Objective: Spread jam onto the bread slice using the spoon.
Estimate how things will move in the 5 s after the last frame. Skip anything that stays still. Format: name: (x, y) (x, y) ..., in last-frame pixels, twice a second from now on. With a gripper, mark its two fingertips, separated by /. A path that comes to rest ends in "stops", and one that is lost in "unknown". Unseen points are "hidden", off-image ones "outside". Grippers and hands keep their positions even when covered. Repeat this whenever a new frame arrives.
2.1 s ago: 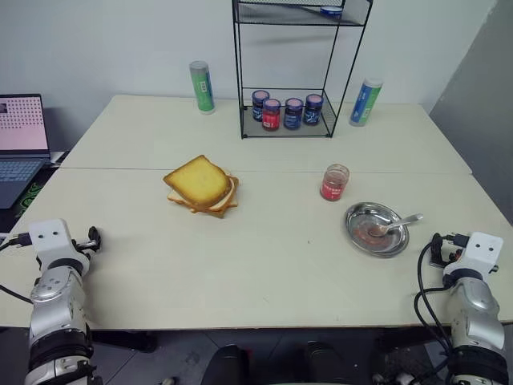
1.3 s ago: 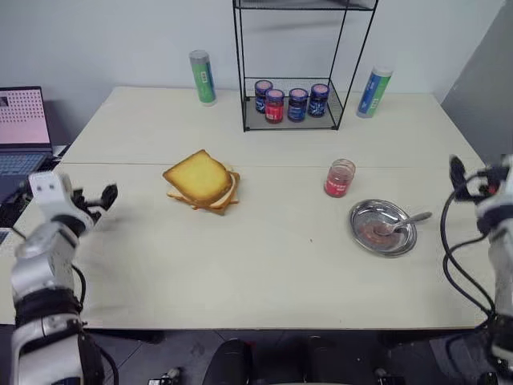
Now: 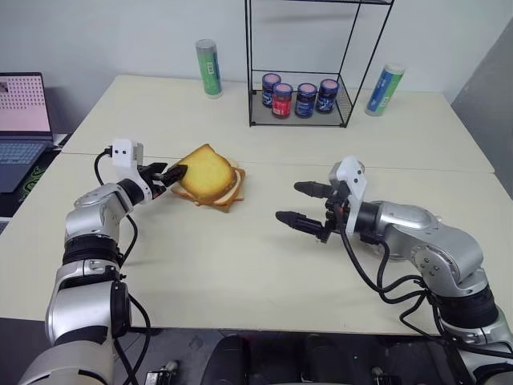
left gripper: (188, 167)/(167, 164) (180, 162)/(174, 159) (177, 159)/(173, 157) (171, 157)/(162, 152) (205, 180)/(181, 166) (210, 181)/(194, 170) (215, 183)/(206, 173) (221, 186)/(216, 175) (230, 192)/(222, 175) (227, 192)/(217, 175) (224, 184)/(217, 172)
right gripper: (276, 215)/(294, 186) (278, 211)/(298, 182) (285, 205)/(306, 179) (296, 203)/(317, 179) (294, 208)/(315, 184) (295, 207)/(317, 183) (296, 206)/(319, 182) (298, 206)/(320, 183) stops

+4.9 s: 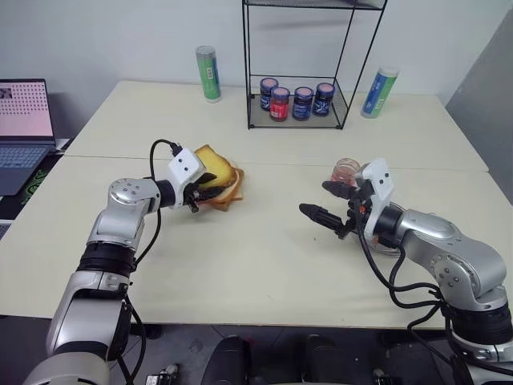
yellow toasted bread slice: (205, 169) (212, 148) (254, 136) (288, 187) (305, 223) stops
metal spoon: hidden hidden hidden hidden (402, 225) (402, 225) (402, 225) (402, 225) (403, 223) (407, 218) (398, 193)
left gripper: (224, 189)/(216, 176) (227, 163)/(221, 154) (263, 157)/(259, 149) (295, 207)/(293, 199) (312, 244)/(310, 227) (305, 237)/(298, 213) (299, 231)/(286, 198) (295, 228)/(280, 193) (294, 230)/(279, 195) (293, 230)/(278, 195) (292, 222)/(276, 188)
right gripper: (299, 207)/(322, 184) (308, 209)/(330, 184) (340, 213)/(361, 186) (356, 226)/(378, 202) (369, 231)/(390, 210) (391, 226)/(402, 209) (414, 220)/(414, 209) (418, 216)/(413, 202) (417, 215)/(411, 198) (421, 208)/(417, 196) (410, 178)/(407, 170)

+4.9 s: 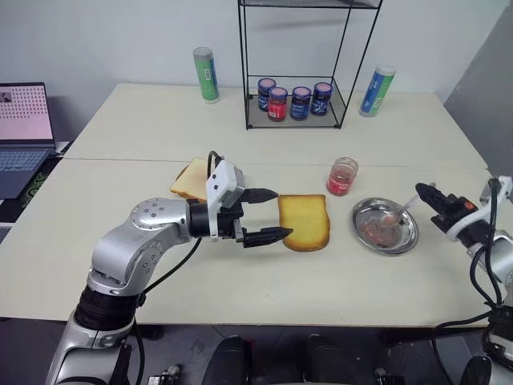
metal spoon: (406, 206) (364, 140) (356, 151) (347, 170) (352, 166) (357, 161) (360, 158) (364, 155) (357, 143) (311, 192) (305, 197)
left gripper: (293, 230)/(278, 195) (289, 188)/(265, 163) (297, 192)/(274, 164) (296, 194)/(273, 166) (298, 191)/(274, 163) (299, 188)/(276, 162) (299, 189)/(277, 162) (300, 189)/(277, 160) (284, 213)/(268, 180) (262, 248)/(248, 213) (261, 245)/(245, 211)
right gripper: (420, 193)/(417, 185) (370, 118)/(367, 111) (357, 132)/(354, 126) (345, 156)/(343, 151) (355, 152)/(352, 147) (364, 152)/(362, 145) (373, 148)/(371, 141) (383, 144)/(382, 137) (379, 124)/(376, 117) (311, 173)/(309, 166) (299, 178)/(298, 172)

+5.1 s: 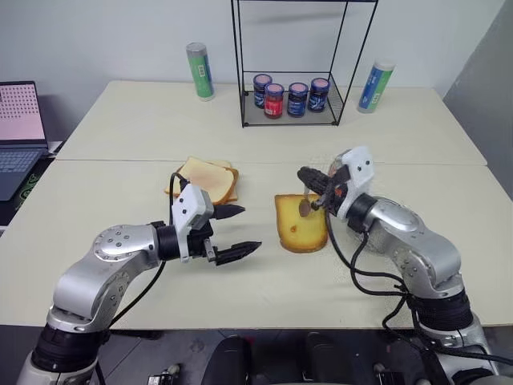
metal spoon: (306, 195) (300, 216) (323, 195) (326, 192) (328, 192) (320, 189) (321, 184) (397, 184) (414, 217) (411, 217) (424, 217)
left gripper: (261, 243)/(245, 209) (269, 240)/(252, 205) (270, 237)/(253, 203) (269, 242)/(254, 207) (268, 249)/(254, 213) (269, 252)/(256, 216) (269, 250)/(257, 213) (312, 230)/(302, 187) (334, 239)/(326, 199) (330, 236)/(320, 197) (325, 229)/(314, 191)
right gripper: (300, 176)/(299, 170) (301, 198)/(298, 192) (327, 176)/(325, 169) (330, 172)/(328, 165) (331, 172)/(328, 165) (323, 168)/(321, 163) (325, 164)/(324, 158) (410, 167)/(408, 159) (432, 206)/(430, 198) (429, 210)/(425, 197) (447, 211)/(439, 187)

